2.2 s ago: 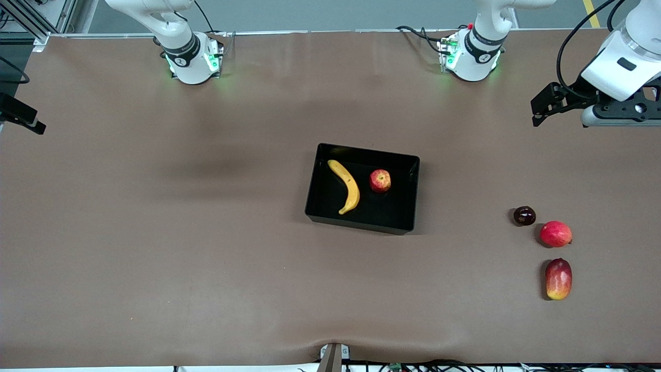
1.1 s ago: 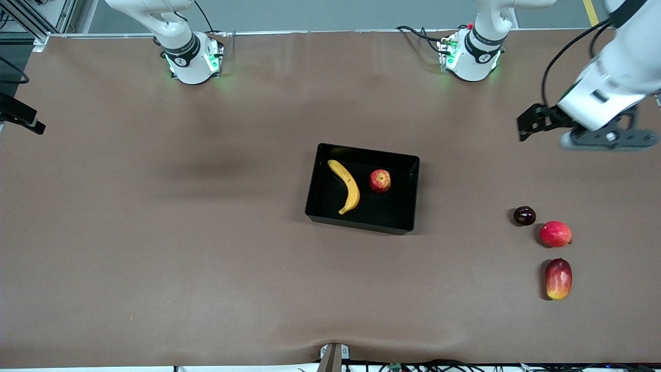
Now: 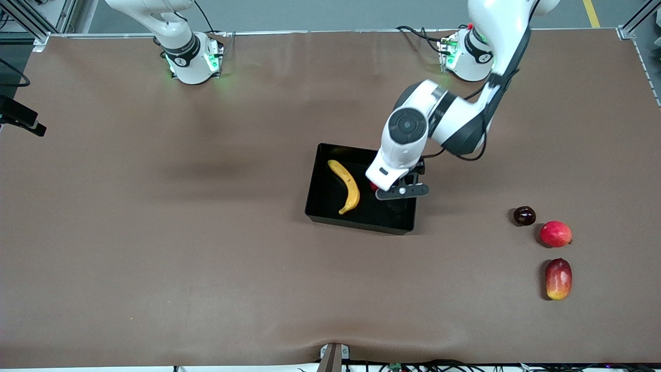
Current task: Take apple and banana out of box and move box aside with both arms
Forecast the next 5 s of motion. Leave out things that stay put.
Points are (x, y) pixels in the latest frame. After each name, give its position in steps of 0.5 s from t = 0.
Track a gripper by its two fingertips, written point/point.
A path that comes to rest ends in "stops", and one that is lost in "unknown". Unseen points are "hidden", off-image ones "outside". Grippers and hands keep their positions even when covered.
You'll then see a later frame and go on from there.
red apple: (380, 181) hidden hidden (382, 183) (406, 199) (462, 229) (480, 240) (498, 252) (514, 262) stops
robot's left gripper: (378, 179)/(408, 176) (369, 185)/(396, 182) (369, 185)/(392, 182) (366, 186)/(384, 184) (396, 199)/(418, 197) (458, 233)/(479, 232) (499, 258)/(519, 258) (506, 262)/(526, 261) (508, 261)/(540, 262) (444, 225)/(476, 226) (381, 199)/(413, 201)

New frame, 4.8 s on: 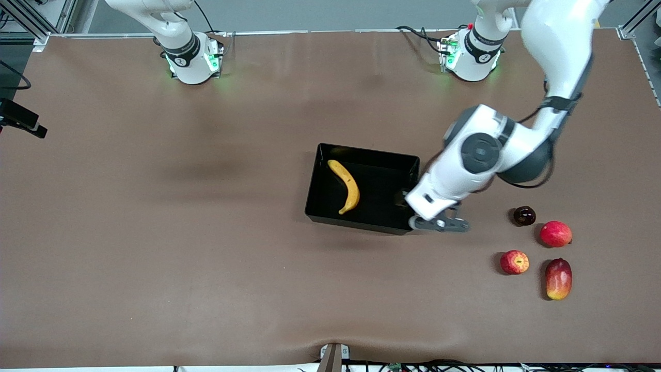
yellow banana: (347, 186) (347, 186) (347, 186) (344, 186) (343, 188) (350, 198) (409, 208) (459, 221) (476, 233) (476, 237) (475, 238)
robot's left gripper: (403, 207)/(435, 209) (347, 192)/(376, 196) (336, 189)/(362, 193) (336, 191)/(355, 195) (339, 196)/(350, 198) (348, 205)/(360, 206) (410, 218)/(423, 220) (473, 230)/(486, 233) (480, 241)/(491, 247) (474, 245)/(483, 252) (474, 243)/(497, 260)
robot's right gripper: (2, 132)/(44, 134) (2, 132)/(44, 134) (2, 132)/(44, 134) (13, 141)/(54, 143) (44, 166)/(80, 168) (66, 169)/(99, 169) (148, 179)/(181, 180) (241, 189)/(272, 192) (284, 193)/(313, 196) (301, 192)/(309, 193) (305, 192)/(306, 192)

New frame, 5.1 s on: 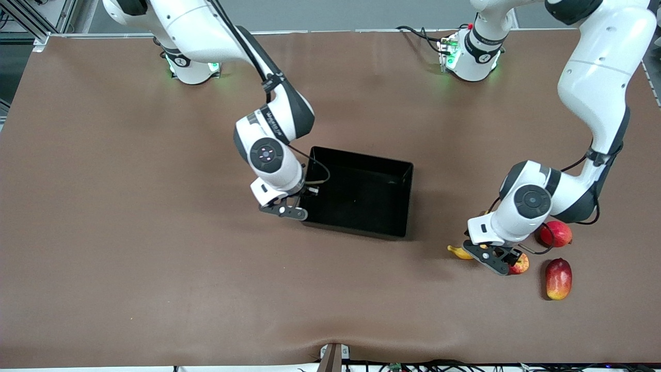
black rectangular box: (356, 192) (319, 210) (226, 215) (161, 203) (148, 192) stops
robot's left gripper: (472, 243)/(499, 261) (478, 230)/(510, 244) (483, 220)/(520, 228) (500, 200)/(541, 203) (540, 180)/(585, 178) (540, 168)/(586, 166) (555, 159)/(602, 154) (557, 150)/(604, 145) (550, 146)/(597, 142) (538, 137)/(583, 135) (537, 136)/(581, 135)
robot's right gripper: (302, 195)/(304, 195) (260, 208)/(262, 208) (167, 220)/(169, 221) (104, 212)/(105, 212) (94, 203)/(95, 203) (82, 207)/(97, 203) (33, 237)/(64, 225) (14, 227)/(52, 209) (22, 169)/(63, 156) (24, 131)/(65, 123) (24, 129)/(67, 123)

